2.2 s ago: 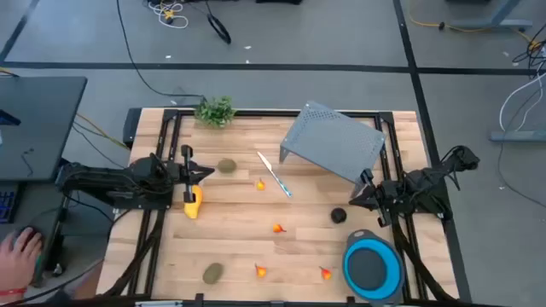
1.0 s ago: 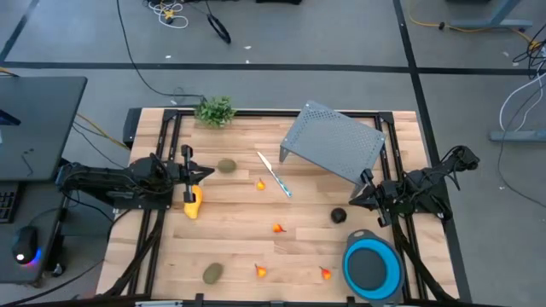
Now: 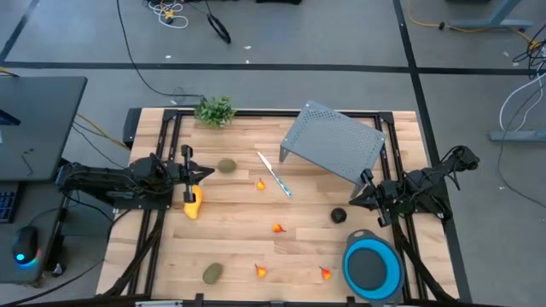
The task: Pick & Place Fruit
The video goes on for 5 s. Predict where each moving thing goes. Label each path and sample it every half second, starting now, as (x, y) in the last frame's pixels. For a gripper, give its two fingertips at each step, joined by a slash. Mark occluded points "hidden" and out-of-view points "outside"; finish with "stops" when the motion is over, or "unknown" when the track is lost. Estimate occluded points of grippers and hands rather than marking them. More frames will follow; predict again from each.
robot's left gripper: (215, 170)/(215, 171) (215, 170)/(215, 171) (215, 170)/(215, 171) (215, 170)/(215, 171) (215, 170)/(215, 171) (215, 170)/(215, 170) (206, 160)/(206, 161) (200, 151)/(201, 154) (206, 150)/(207, 153) (216, 153)/(217, 156) (216, 153)/(217, 157)
robot's right gripper: (349, 203)/(349, 203) (349, 203)/(349, 203) (349, 203)/(349, 203) (349, 203)/(349, 203) (349, 197)/(349, 197) (357, 190)/(357, 190) (353, 180)/(352, 179) (358, 216)/(358, 213) (375, 235)/(378, 226) (374, 247)/(378, 237) (378, 249)/(382, 239)

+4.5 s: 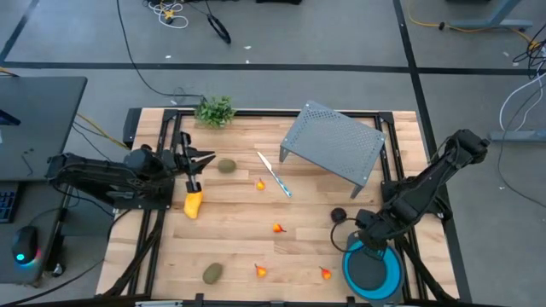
blue and gray collapsible colander: (373, 269) (371, 265) (370, 262) (369, 258) (364, 260) (360, 262) (352, 260) (335, 233) (320, 181) (328, 147) (333, 139)
robot's right gripper: (374, 247)/(378, 237) (378, 249)/(382, 239) (386, 246)/(390, 237) (355, 230)/(356, 219) (354, 233)/(354, 222) (355, 233)/(355, 230) (352, 233)/(352, 231) (340, 201)/(340, 199) (339, 159)/(340, 158) (352, 133)/(353, 132) (353, 127)/(354, 126)

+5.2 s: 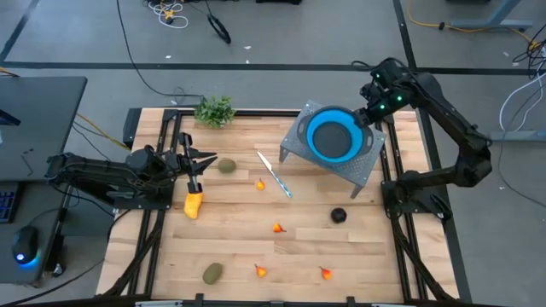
blue and gray collapsible colander: (334, 136) (337, 135) (338, 134) (340, 134) (340, 134) (340, 134) (340, 133) (344, 135) (349, 138) stops
robot's right gripper: (355, 124)/(356, 124) (357, 124)/(359, 123) (358, 123)/(362, 121) (357, 117)/(361, 111) (339, 154)/(341, 144) (340, 159)/(343, 148) (340, 159)/(343, 149) (344, 158)/(344, 155) (352, 163)/(353, 160) stops

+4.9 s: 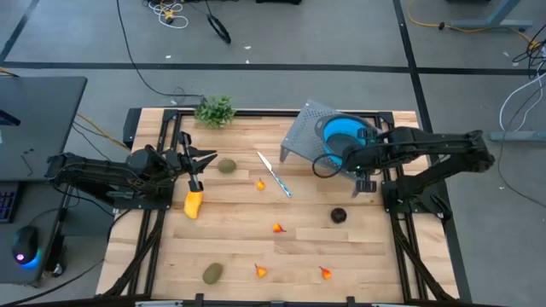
robot's left gripper: (217, 151)/(218, 154) (217, 151)/(218, 154) (217, 151)/(218, 154) (217, 151)/(218, 155) (217, 151)/(218, 155) (217, 151)/(218, 155) (217, 151)/(218, 155) (216, 151)/(217, 154) (216, 150)/(217, 153) (218, 147)/(219, 150) (228, 153)/(229, 157)
robot's right gripper: (354, 162)/(354, 160) (351, 160)/(351, 158) (351, 160)/(351, 158) (360, 156)/(360, 154) (360, 160)/(360, 158) (359, 164)/(360, 157) (350, 158)/(353, 150) (332, 171)/(334, 164) (322, 206)/(323, 199) (304, 211)/(305, 202) (304, 207)/(304, 197)

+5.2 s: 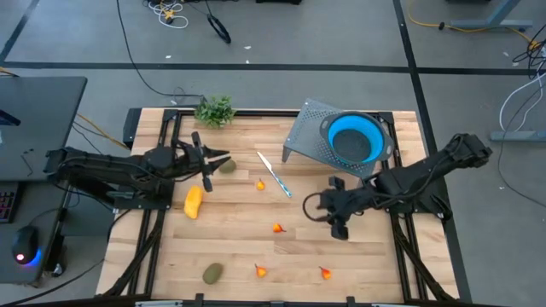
robot's right gripper: (318, 220)/(318, 209) (332, 227)/(332, 213) (333, 226)/(334, 209) (336, 226)/(338, 206) (336, 225)/(339, 206) (337, 224)/(339, 208) (324, 219)/(328, 202) (330, 171)/(337, 154) (333, 147)/(343, 131) (342, 145)/(351, 129) (354, 148)/(362, 133)

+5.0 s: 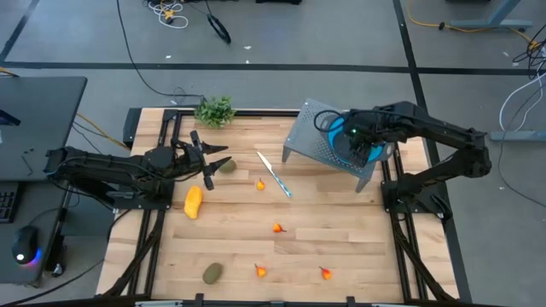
robot's left gripper: (229, 147)/(232, 157) (229, 147)/(232, 156) (228, 146)/(232, 155) (228, 146)/(232, 155) (228, 144)/(231, 154) (227, 142)/(230, 151) (230, 149)/(232, 158) (243, 160)/(244, 168) (251, 171)/(252, 179) stops
robot's right gripper: (354, 148)/(362, 133) (351, 146)/(361, 128) (340, 143)/(350, 125) (329, 213)/(332, 192) (329, 251)/(331, 229) (323, 273)/(326, 251) (323, 281)/(327, 259) (323, 284)/(327, 263) (325, 284)/(329, 263) (326, 280)/(329, 261) (327, 276)/(328, 265)

